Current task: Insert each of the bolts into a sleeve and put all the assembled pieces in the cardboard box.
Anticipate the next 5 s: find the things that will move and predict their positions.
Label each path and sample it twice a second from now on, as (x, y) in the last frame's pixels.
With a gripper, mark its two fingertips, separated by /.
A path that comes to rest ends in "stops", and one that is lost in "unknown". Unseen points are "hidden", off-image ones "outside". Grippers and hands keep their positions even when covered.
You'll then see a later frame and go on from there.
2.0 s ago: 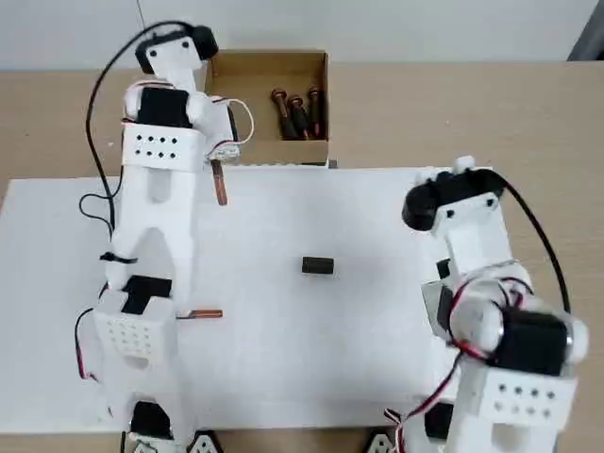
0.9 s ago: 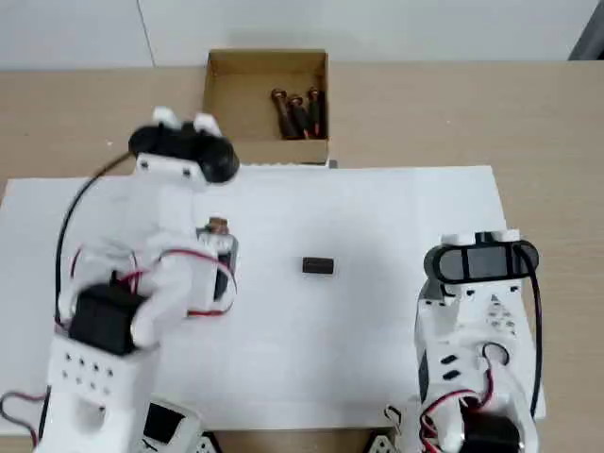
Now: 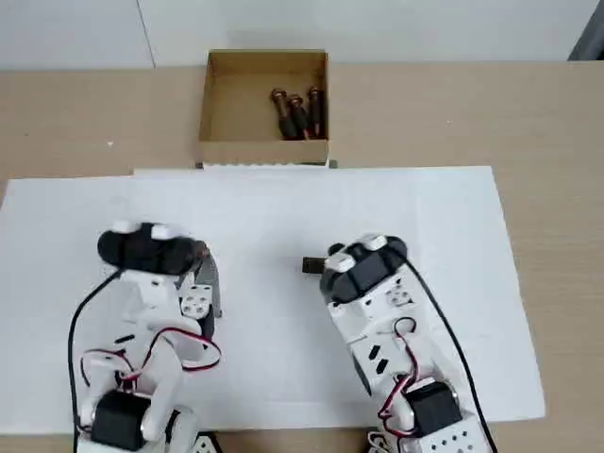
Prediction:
copper bolt: (207, 270) (217, 264) (227, 257) (233, 243) (249, 248) (258, 253) (265, 257) (270, 261) (274, 268) (282, 277) (289, 280)
black sleeve: (341, 259) (314, 270) (291, 279) (284, 284) (283, 286) (284, 286) (285, 286) (287, 285) (288, 283) stops
left gripper: (194, 250)/(207, 249) (201, 243)/(215, 240) (207, 235)/(222, 230) (210, 223)/(227, 217) (227, 227)/(243, 219) (237, 231)/(254, 223) (245, 235)/(263, 227) (250, 239)/(269, 233) (256, 247)/(275, 242) (265, 258)/(284, 254) (268, 262)/(293, 271)
right gripper: (331, 267)/(349, 255) (303, 277)/(322, 263) (279, 285)/(299, 271) (271, 290)/(293, 275) (270, 291)/(292, 276) (271, 291)/(293, 276) (273, 292)/(293, 276) (275, 291)/(296, 275) (277, 289)/(298, 273) (281, 286)/(301, 271) (281, 286)/(301, 271)

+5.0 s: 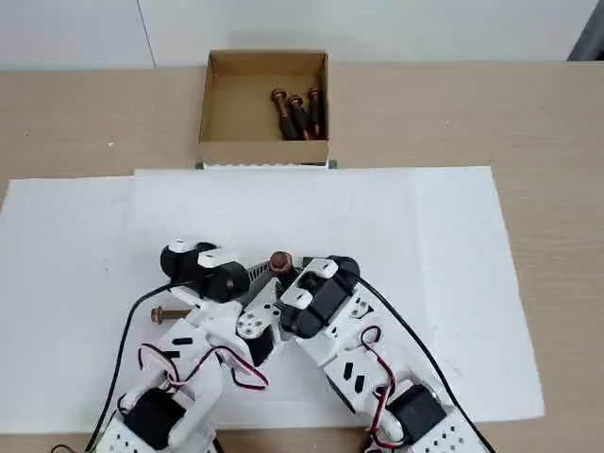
copper bolt: (289, 280) (291, 284) hidden hidden hidden hidden hidden hidden (262, 125) stops
black sleeve: (291, 280) hidden hidden hidden hidden hidden hidden hidden (262, 128) stops
left gripper: (268, 262)/(293, 271) (255, 246)/(294, 261) (236, 246)/(269, 258) (214, 249)/(238, 256) (192, 253)/(206, 254) (188, 254)/(200, 254) stops
right gripper: (281, 286)/(301, 271) (282, 286)/(302, 271) (290, 250)/(310, 237) (300, 205)/(320, 195) (310, 160)/(329, 153) (290, 137)/(307, 131) (262, 120)/(277, 114) (260, 124)/(280, 116) (261, 129)/(284, 120) (278, 153)/(300, 144) (296, 200)/(318, 190)

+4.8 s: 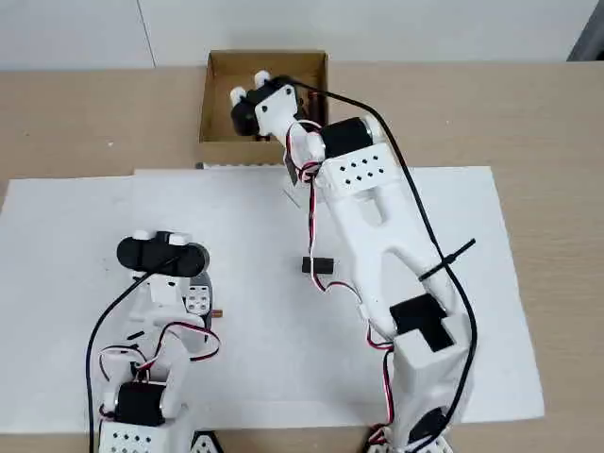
left gripper: (189, 255)/(201, 255) (189, 255)/(201, 255) (172, 255)/(184, 254) (155, 255)/(167, 254) (144, 255)/(157, 254) (144, 255)/(157, 254) (143, 255)/(155, 254) (135, 259)/(147, 258) (126, 263)/(139, 262) (126, 275)/(140, 272) (140, 295)/(153, 289)
right gripper: (292, 182)/(314, 174) (302, 226)/(323, 214) (306, 245)/(323, 229) (310, 264)/(324, 245) (312, 274)/(322, 255) (311, 269)/(319, 254) (315, 251)/(324, 238) (340, 238)/(351, 226) (378, 249)/(393, 241) (423, 279)/(440, 274) (446, 283)/(464, 281)

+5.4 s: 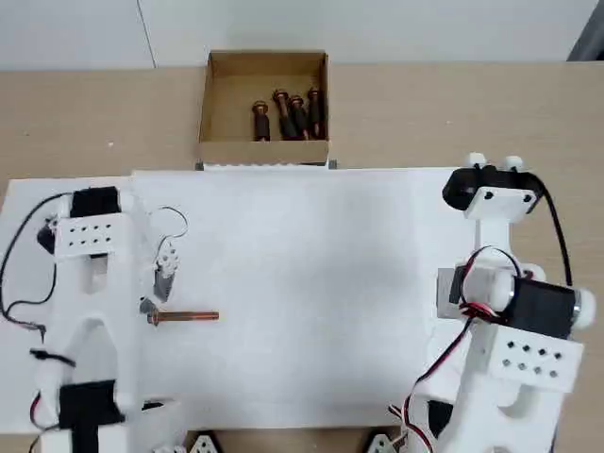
copper bolt: (183, 316) (183, 316) (183, 316) (183, 316) (183, 316) (183, 316) (174, 313) (169, 307) (168, 299) (172, 291) (176, 288)
white paper sheet: (271, 286) (271, 286) (271, 286) (271, 286) (271, 286) (271, 286) (259, 287) (252, 288) (250, 287) (248, 287) (245, 286)
left gripper: (151, 311)/(164, 302) (163, 320)/(180, 308) (173, 328)/(196, 311) (174, 332)/(210, 304) (167, 327)/(204, 297) (170, 328)/(206, 300) (170, 324)/(190, 310) (168, 315)/(180, 311) (163, 301)/(176, 302) (166, 288)/(179, 293) (174, 281)/(187, 288)

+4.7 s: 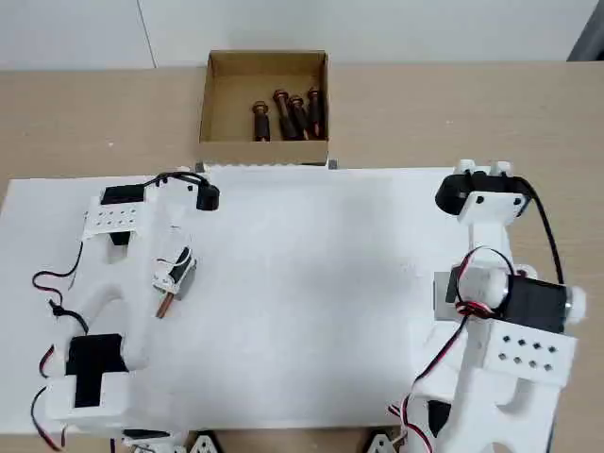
copper bolt: (175, 288) (177, 288) (182, 287) (178, 260) (180, 210) (194, 190) (200, 212) (214, 232) (230, 241) (243, 250) (253, 262)
black sleeve: hidden hidden hidden hidden hidden hidden hidden (304, 273) (294, 278) (283, 284) (283, 285)
white paper sheet: (247, 287) (243, 286) (243, 286) (234, 284) stops
left gripper: (170, 283)/(182, 289) (176, 279)/(191, 288) (182, 277)/(195, 285) (176, 255)/(187, 265) (176, 203)/(190, 211) (189, 179)/(206, 183) (189, 197)/(210, 197) (194, 219)/(217, 211) (203, 229)/(228, 218) (216, 234)/(241, 224) (228, 244)/(252, 237)
right gripper: (461, 289)/(479, 289) (462, 287)/(480, 287) (461, 287)/(480, 287) (464, 279)/(483, 279) (467, 273)/(488, 272) (459, 274)/(482, 273) (413, 266)/(438, 262) (325, 275)/(349, 263) (280, 283)/(304, 267) (268, 288)/(292, 270) (268, 289)/(290, 269)

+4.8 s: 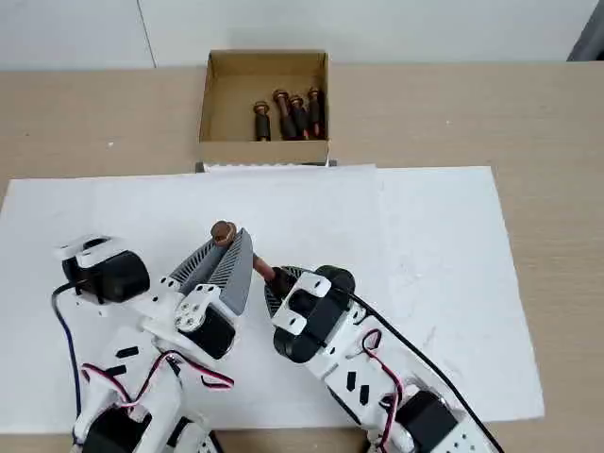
copper bolt: (246, 255) (264, 274) (275, 285) (274, 284) (276, 285) (292, 287) (331, 263) (376, 242) (378, 204) (350, 103) (309, 109)
black sleeve: (283, 284) (283, 288) (281, 290) (280, 291) (281, 291) (290, 286) (331, 264) (376, 246) (378, 208) (351, 107) (310, 113)
left gripper: (220, 237)/(243, 228) (241, 256)/(265, 251) (250, 263)/(280, 265) (240, 253)/(280, 263) (236, 251)/(279, 263) (232, 254)/(267, 264) (194, 248)/(204, 247) (190, 254)/(201, 254) stops
right gripper: (268, 289)/(291, 269) (268, 290)/(290, 270) (267, 291)/(289, 270) (266, 293)/(287, 271) (266, 293)/(287, 271) (275, 288)/(296, 267) (317, 264)/(340, 251) (360, 241)/(386, 235) (362, 203)/(389, 200) (336, 110)/(361, 105) (299, 117)/(319, 110)

